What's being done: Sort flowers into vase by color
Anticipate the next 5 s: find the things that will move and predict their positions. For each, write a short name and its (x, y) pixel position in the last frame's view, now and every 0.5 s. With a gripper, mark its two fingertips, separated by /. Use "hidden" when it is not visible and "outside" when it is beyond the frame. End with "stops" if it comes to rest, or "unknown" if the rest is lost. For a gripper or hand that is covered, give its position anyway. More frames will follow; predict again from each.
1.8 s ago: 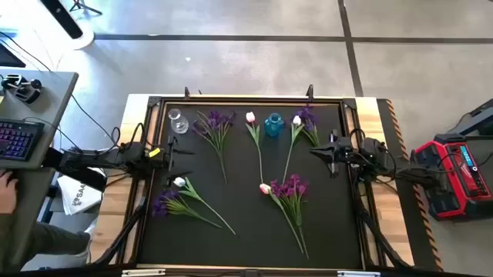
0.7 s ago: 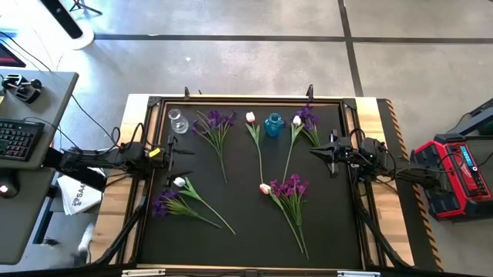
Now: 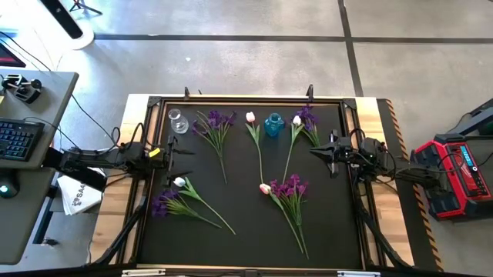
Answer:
purple iris bunch: (311, 131) (311, 131) (311, 131) (311, 131) (311, 131) (311, 131) (311, 131) (311, 131) (311, 131) (315, 119) (311, 96)
white tulip: (293, 140) (293, 140) (293, 140) (293, 140) (293, 140) (293, 140) (293, 140) (293, 140) (293, 140) (291, 133) (282, 116)
right gripper: (309, 149)/(309, 152) (309, 149)/(309, 152) (309, 149)/(309, 152) (309, 148)/(309, 150) (309, 147)/(309, 149) (305, 147)/(304, 152) (305, 142)/(301, 151) (311, 139)/(303, 147) (315, 142)/(311, 145) (318, 129)/(314, 132) (316, 119)/(314, 122)

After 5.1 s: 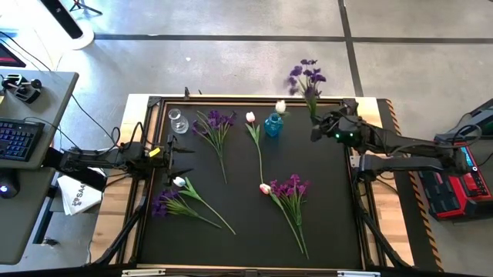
purple iris bunch: (310, 92) (303, 89) (305, 77) (297, 82) (290, 86) (282, 90) stops
white tulip: (280, 113) (265, 172) stops
left gripper: (195, 152)/(193, 169) (195, 152)/(193, 169) (195, 152)/(193, 169) (195, 152)/(193, 169) (195, 152)/(193, 169) (195, 152)/(193, 169) (194, 149)/(192, 167) (191, 139)/(189, 154) (203, 131)/(210, 146) (218, 133)/(227, 146) (234, 137)/(243, 148)
right gripper: (316, 117)/(313, 120) (313, 116)/(310, 119) (297, 97)/(294, 99) (295, 99)/(290, 103) (292, 100)/(287, 106) (292, 104)/(284, 111) (293, 121)/(285, 129) (280, 142)/(275, 153) (281, 144)/(276, 154) (283, 147)/(277, 157) (285, 150)/(279, 161)

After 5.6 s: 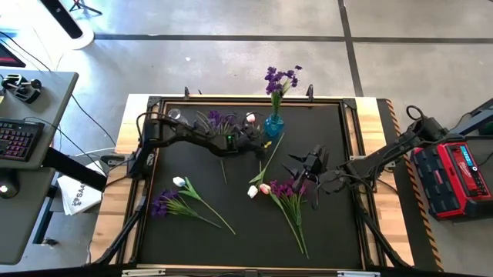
pink tulip: (256, 139) (247, 139) (246, 139) (246, 139) (246, 139) (246, 137) (245, 121) (223, 108) (188, 97) (159, 87) (155, 82)
left gripper: (253, 142)/(263, 150) (247, 145)/(253, 149) (244, 147)/(252, 151) (242, 148)/(252, 152) (244, 147)/(250, 149) (243, 142)/(247, 143) (240, 125)/(242, 127) (219, 111)/(222, 113) (188, 100)/(191, 101) (162, 89)/(165, 91) (157, 85)/(160, 86)

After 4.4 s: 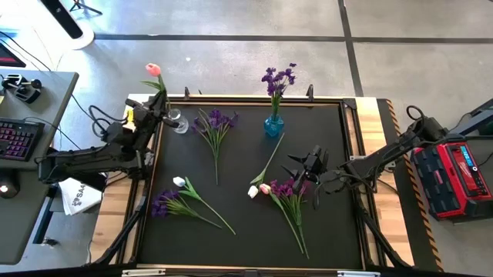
pink tulip: (160, 88) (156, 83) (157, 81) (162, 81) (167, 85) (171, 95) (177, 88) (182, 92) stops
left gripper: (163, 90)/(166, 92) (158, 86)/(161, 87) (159, 84)/(162, 86) (164, 85)/(167, 87) (165, 85)/(172, 88) (161, 82)/(176, 91) (155, 78)/(169, 86) (180, 103)/(193, 114) (191, 128)/(198, 143) (200, 152)/(204, 167) (203, 166)/(203, 181)

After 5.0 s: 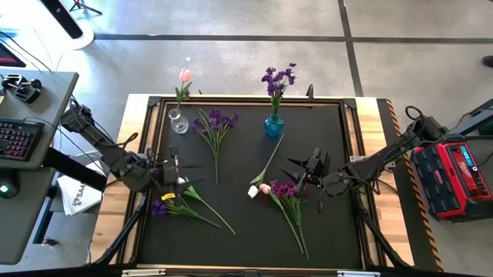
magenta iris bunch: (293, 202) (293, 202) (293, 202) (293, 202) (293, 202) (293, 202) (293, 202) (293, 202) (293, 202) (293, 200) (290, 179)
left gripper: (203, 166)/(203, 181) (204, 163)/(204, 177) (201, 166)/(201, 179) (194, 170)/(195, 182) (189, 175)/(187, 189) (190, 182)/(184, 195) (191, 185)/(184, 198) (192, 186)/(184, 199) (192, 186)/(184, 199) (193, 185)/(186, 198) (195, 183)/(189, 197)
right gripper: (287, 158)/(281, 168) (282, 171)/(279, 182) (278, 181)/(278, 192) (276, 176)/(277, 188) (272, 165)/(272, 177) (271, 160)/(272, 172) (276, 170)/(279, 182) (293, 195)/(296, 208) (295, 208)/(299, 218) (296, 209)/(299, 214) (292, 183)/(292, 185)

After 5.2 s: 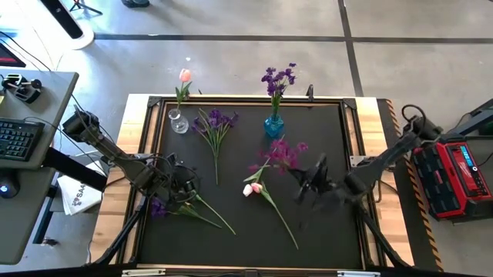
magenta iris bunch: (288, 168) (307, 126) (284, 95) (280, 102) (291, 111) (295, 131) (291, 159) (287, 185) (286, 206) (284, 209) (283, 211)
left gripper: (196, 182)/(190, 196) (203, 171)/(205, 182) (205, 166)/(208, 178) (205, 166)/(208, 178) (204, 163)/(208, 175) (207, 159)/(210, 171) (211, 155)/(214, 166) (224, 156)/(226, 169) (252, 166)/(250, 180) (260, 171)/(255, 184) (267, 177)/(260, 187)
right gripper: (290, 169)/(288, 172) (307, 133)/(304, 136) (283, 102)/(280, 105) (281, 108)/(279, 111) (291, 111)/(289, 114) (295, 129)/(293, 132) (291, 156)/(290, 160) (287, 174)/(288, 181) (283, 179)/(287, 192) (287, 183)/(291, 196) (290, 187)/(295, 201)

